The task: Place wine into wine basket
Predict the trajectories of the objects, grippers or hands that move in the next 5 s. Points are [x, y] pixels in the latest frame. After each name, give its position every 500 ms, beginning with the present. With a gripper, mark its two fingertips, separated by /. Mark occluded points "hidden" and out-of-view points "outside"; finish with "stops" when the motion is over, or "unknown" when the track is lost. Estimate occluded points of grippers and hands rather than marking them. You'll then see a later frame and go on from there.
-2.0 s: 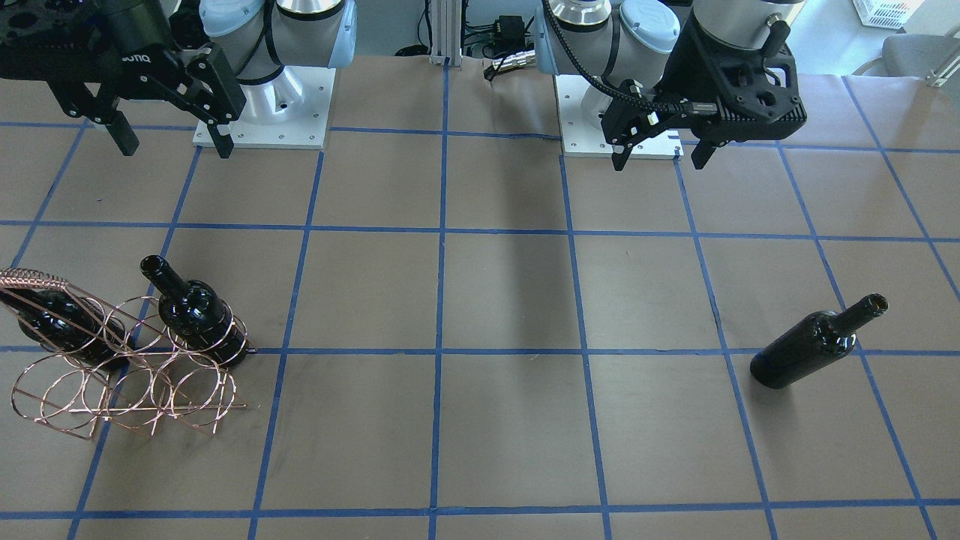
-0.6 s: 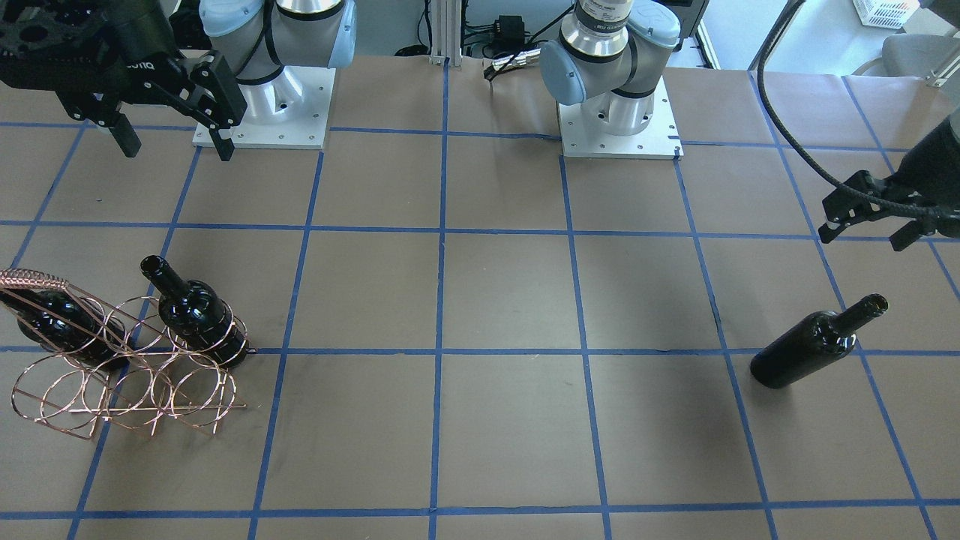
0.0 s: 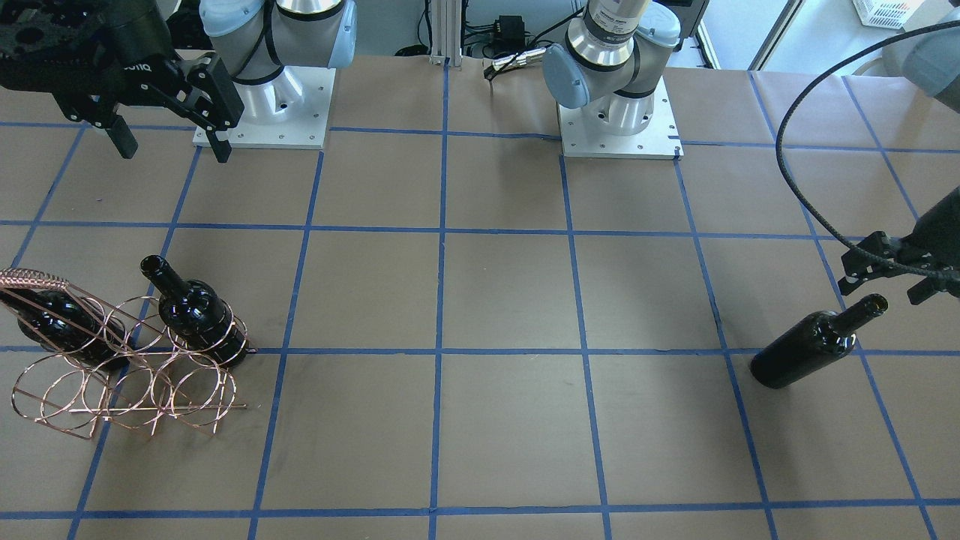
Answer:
dark wine bottle: [811, 345] [811, 345] [811, 345] [813, 345] [816, 345] [819, 345] [759, 315] [698, 285] [575, 236] [523, 224] [483, 215]
robot's left gripper: [907, 297]/[843, 289] [902, 324]/[839, 316] [892, 326]/[831, 321] [890, 322]/[833, 320] [877, 320]/[838, 320] [867, 321]/[845, 321] [854, 308]/[832, 308] [753, 260]/[731, 259] [596, 201]/[574, 200] [512, 177]/[491, 176] [497, 183]/[476, 183]
robot's right gripper: [224, 159]/[137, 155] [219, 158]/[131, 153] [203, 158]/[113, 148] [203, 159]/[113, 149] [202, 159]/[112, 149] [202, 159]/[112, 149] [206, 158]/[116, 148] [226, 152]/[138, 150] stops

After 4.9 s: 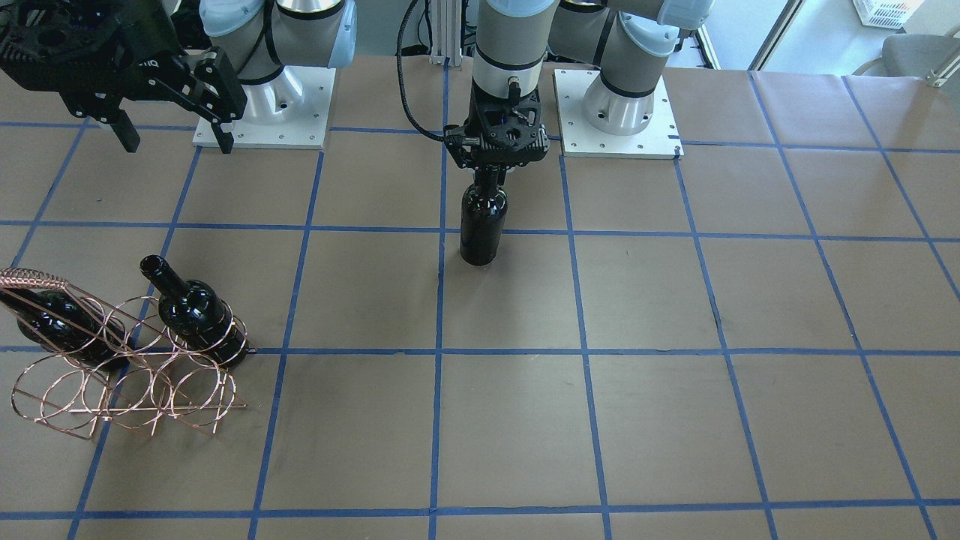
robot's left gripper: [498, 183]/[478, 183] [495, 183]/[475, 184] [496, 183]/[476, 184] [507, 181]/[469, 183] [540, 185]/[484, 186] [692, 175]/[619, 171] [772, 172]/[698, 168] [788, 170]/[714, 168] [803, 162]/[727, 163] [791, 164]/[719, 163] [789, 159]/[717, 157]
robot's right gripper: [227, 150]/[140, 148] [229, 154]/[143, 153] [227, 153]/[141, 151] [228, 149]/[142, 147] [231, 149]/[145, 147] [277, 153]/[194, 150] [379, 157]/[302, 152] [457, 149]/[387, 143] [497, 150]/[433, 143] [504, 165]/[443, 158] [513, 172]/[455, 166]

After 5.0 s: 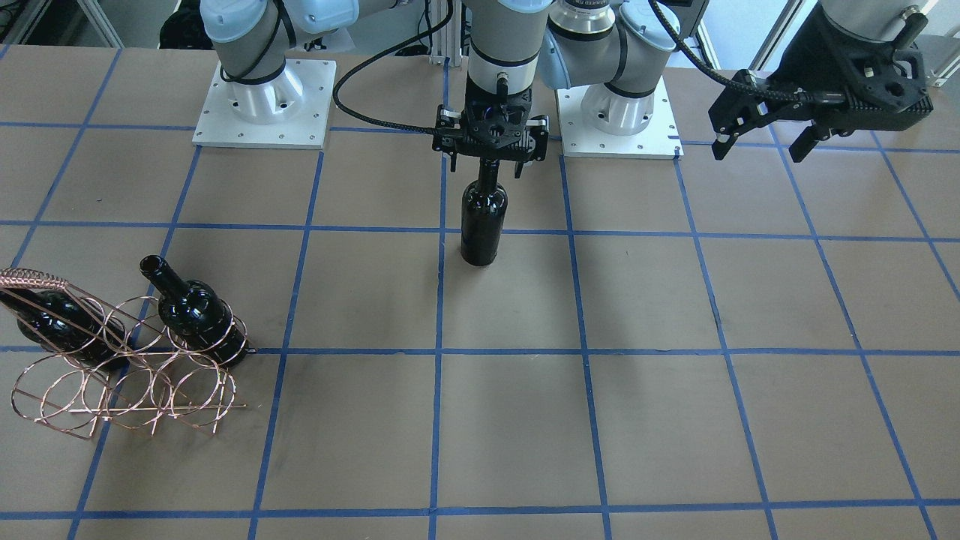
dark wine bottle: [483, 214] [483, 214] [483, 214] [483, 214] [487, 214] [480, 210] [424, 198] [323, 175] [234, 144] [163, 133] [102, 135]
robot's left gripper: [789, 159]/[717, 157] [784, 161]/[714, 159] [784, 162]/[714, 160] [788, 164]/[718, 162] [788, 164]/[718, 163] [787, 166]/[718, 164] [787, 169]/[716, 166] [780, 171]/[710, 168] [729, 180]/[658, 185] [709, 189]/[635, 193] [705, 193]/[630, 190]
robot's right gripper: [513, 173]/[455, 167] [510, 181]/[456, 175] [515, 183]/[468, 179] [512, 183]/[472, 179] [502, 184]/[480, 182] [500, 181]/[479, 180] [442, 158]/[418, 158] [322, 133]/[295, 134] [222, 95]/[192, 98] [163, 57]/[131, 60] [84, 70]/[51, 74]

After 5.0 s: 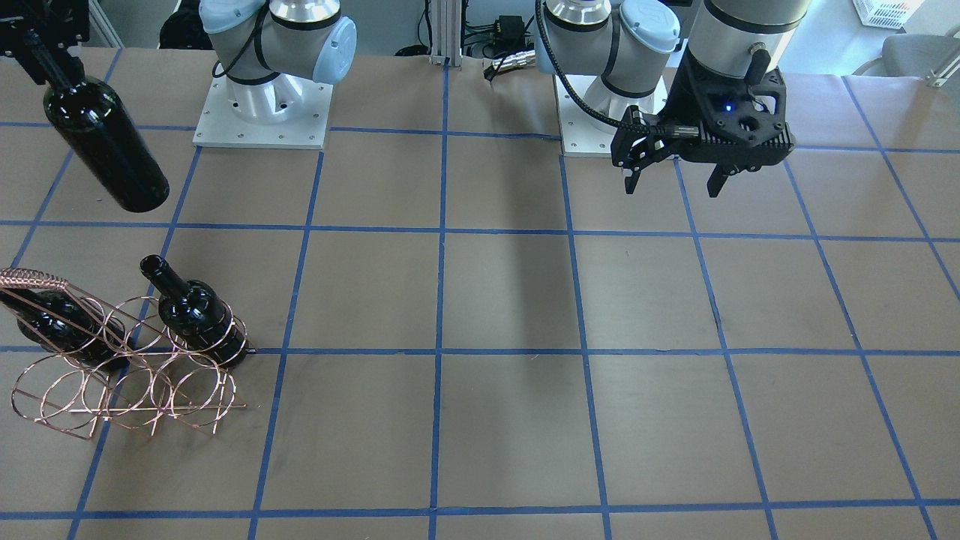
dark wine bottle: [99, 135] [75, 194] [75, 228] [78, 260] [82, 283] [88, 294] [92, 298] [97, 301] [107, 308] [117, 316] [122, 320]
robot's right gripper: [82, 72]/[49, 77] [53, 133]/[19, 140] [41, 185]/[7, 193] [42, 218]/[9, 228] [55, 234]/[23, 245] [57, 250]/[26, 262] [65, 257]/[34, 268] [72, 267]/[43, 278] [79, 276]/[50, 287] [83, 276]/[55, 288] [88, 277]/[61, 288]

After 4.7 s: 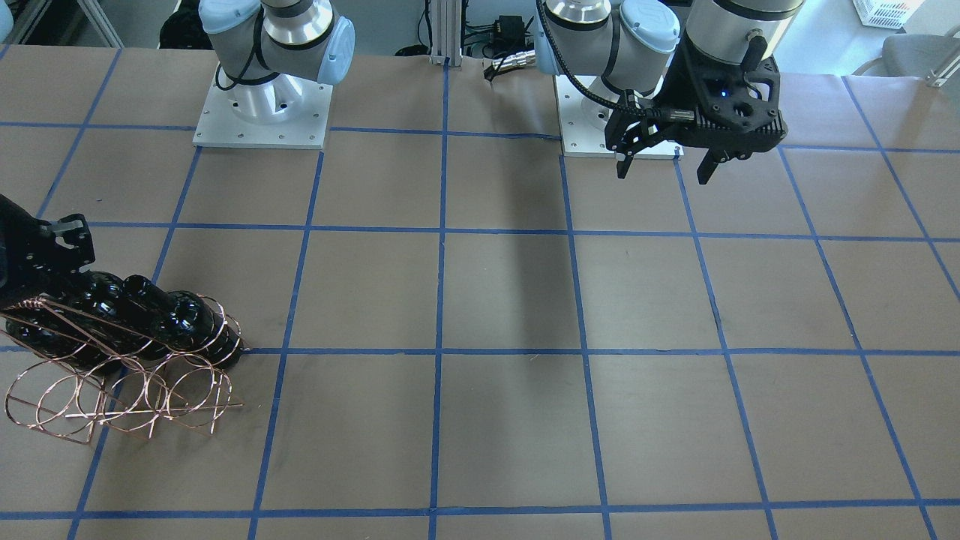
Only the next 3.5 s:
robot's right gripper: [86, 277]/[59, 288] [91, 277]/[63, 289] [100, 262]/[43, 285] [96, 208]/[10, 229] [139, 156]/[54, 152] [236, 134]/[157, 123] [266, 139]/[189, 127] [259, 139]/[180, 130]

